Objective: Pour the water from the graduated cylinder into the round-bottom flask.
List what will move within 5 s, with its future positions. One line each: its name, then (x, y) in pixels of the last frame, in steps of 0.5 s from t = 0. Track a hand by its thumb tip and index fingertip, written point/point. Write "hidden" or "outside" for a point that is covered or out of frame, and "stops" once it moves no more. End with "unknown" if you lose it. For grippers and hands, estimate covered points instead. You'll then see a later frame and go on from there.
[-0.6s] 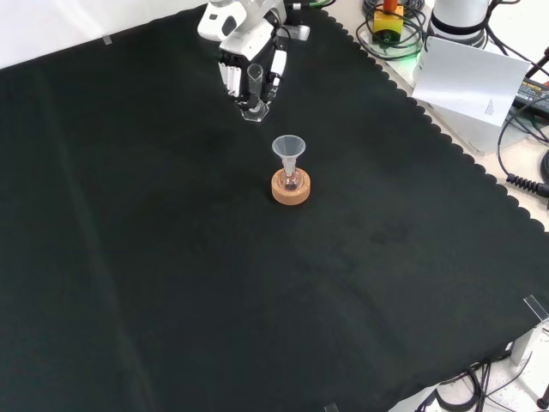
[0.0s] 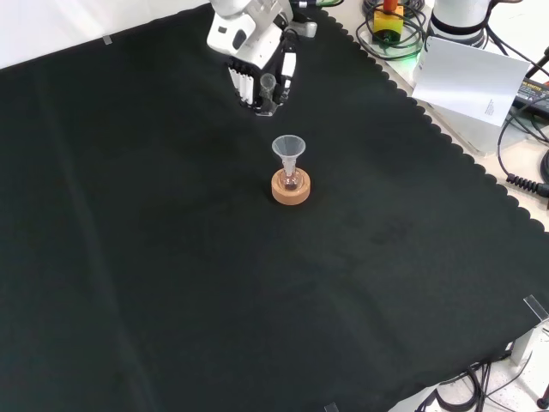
clear graduated cylinder: (267, 95) (275, 97) (283, 100) (287, 104) (284, 105) (283, 103) (284, 103) (286, 104) stops
white five-fingered robot hand: (282, 99)/(258, 101) (290, 101)/(266, 107) (298, 103)/(274, 113) (303, 109)/(278, 121) (301, 110)/(275, 122) (299, 108)/(273, 121) (301, 109)/(275, 122) (303, 109)/(277, 122) (305, 109)/(279, 123) stops

